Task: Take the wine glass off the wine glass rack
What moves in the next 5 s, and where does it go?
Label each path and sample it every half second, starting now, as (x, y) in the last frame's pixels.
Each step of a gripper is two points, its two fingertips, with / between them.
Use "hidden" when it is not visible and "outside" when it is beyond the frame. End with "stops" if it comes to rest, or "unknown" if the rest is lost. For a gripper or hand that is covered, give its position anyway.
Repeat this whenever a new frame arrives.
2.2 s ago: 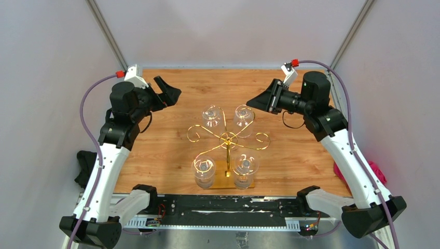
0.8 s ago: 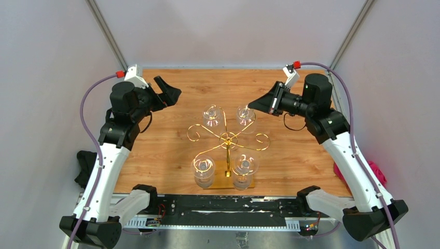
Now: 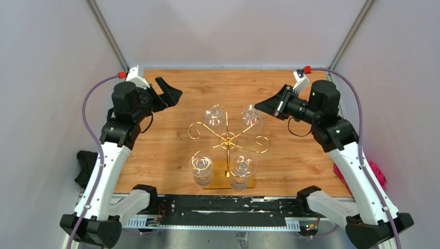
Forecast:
robot's right gripper: (256, 106)/(256, 106) (255, 108)/(257, 108) (251, 112)/(254, 114) (248, 111)/(251, 113) (249, 110)/(250, 112) (251, 110)/(253, 111) (254, 108)/(255, 108) (254, 108)/(255, 108) (257, 109)/(257, 110) (258, 110)/(258, 111) (256, 115)/(257, 116)

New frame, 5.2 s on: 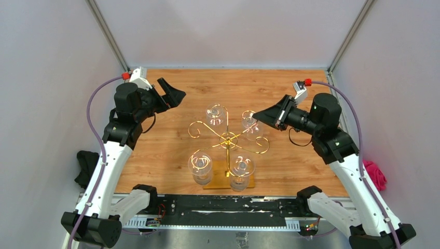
clear wine glass: (252, 125) (244, 125) (240, 122) (236, 110) (240, 84) (228, 63) (222, 54) (212, 55) (200, 58) (195, 60) (181, 44)
robot's left gripper: (168, 98)/(184, 93) (168, 98)/(185, 93) (169, 99)/(185, 93) (168, 98)/(185, 93) (174, 88)/(190, 84) (198, 60)/(202, 63) (199, 60)/(195, 63) (207, 62)/(200, 66) (202, 62)/(193, 70) (196, 65)/(194, 68) (194, 62)/(194, 64)
robot's right gripper: (254, 115)/(254, 115) (244, 117)/(245, 118) (242, 113)/(242, 114) (238, 104)/(238, 104) (241, 75)/(241, 76) (236, 52)/(236, 52) (235, 42)/(235, 42) (226, 42)/(225, 42) (220, 44)/(219, 44) (212, 50)/(211, 50) (215, 52)/(202, 58)

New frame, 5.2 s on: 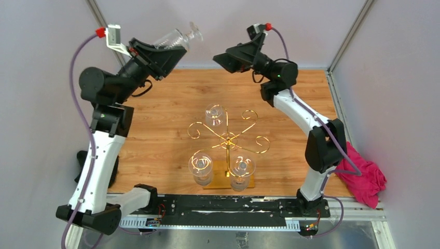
clear wine glass: (177, 39) (152, 54) (154, 92) (159, 101) (161, 104) (160, 105) (160, 105) (160, 105) hidden hidden hidden
robot's left gripper: (182, 46)/(184, 47) (160, 62)/(165, 62) (151, 91)/(155, 90) (161, 101)/(165, 100) (164, 105)/(168, 105) (157, 103)/(167, 101) (157, 75)/(169, 71) (199, 86)/(205, 81) (204, 102)/(210, 99) (209, 108)/(213, 105) (211, 109)/(213, 108)
robot's right gripper: (227, 49)/(214, 56) (270, 44)/(273, 47) (268, 73)/(280, 77) (266, 80)/(279, 84) (266, 84)/(278, 87) (265, 85)/(277, 88) stops

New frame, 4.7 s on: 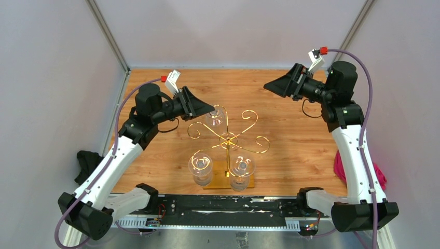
robot's right gripper: (265, 85)/(275, 88) (265, 86)/(274, 89) (265, 85)/(274, 89) (264, 86)/(274, 90) (265, 88)/(268, 89) (231, 106)/(231, 106) (224, 115)/(224, 115) (222, 115)/(222, 115) (218, 111)/(218, 111) (218, 110)/(220, 109) (221, 106)/(232, 102)

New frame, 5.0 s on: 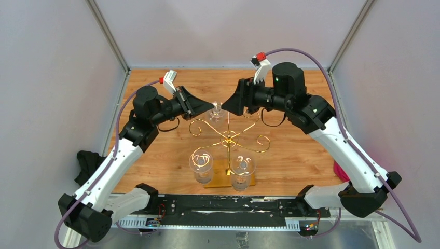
clear wine glass: (217, 113) (219, 113) (219, 111) (220, 113) (220, 114) (218, 116) (208, 114) (209, 83) (220, 53) (229, 44) (235, 43)
robot's left gripper: (213, 106)/(214, 105) (215, 104)/(215, 103) (215, 102)/(215, 101) (220, 100)/(221, 99) (220, 104)/(221, 103) (217, 109)/(217, 108) (202, 108)/(202, 107) (202, 82)/(202, 81) (217, 26)/(217, 25) (216, 32)/(215, 31) (216, 36)/(215, 36)
robot's right gripper: (222, 106)/(232, 102) (227, 105)/(239, 101) (230, 104)/(241, 100) (229, 105)/(241, 100) (229, 106)/(240, 101) (229, 106)/(240, 101) (228, 107)/(239, 102) (233, 101)/(245, 97) (259, 69)/(267, 69) (257, 49)/(254, 48) (259, 46)/(253, 47)

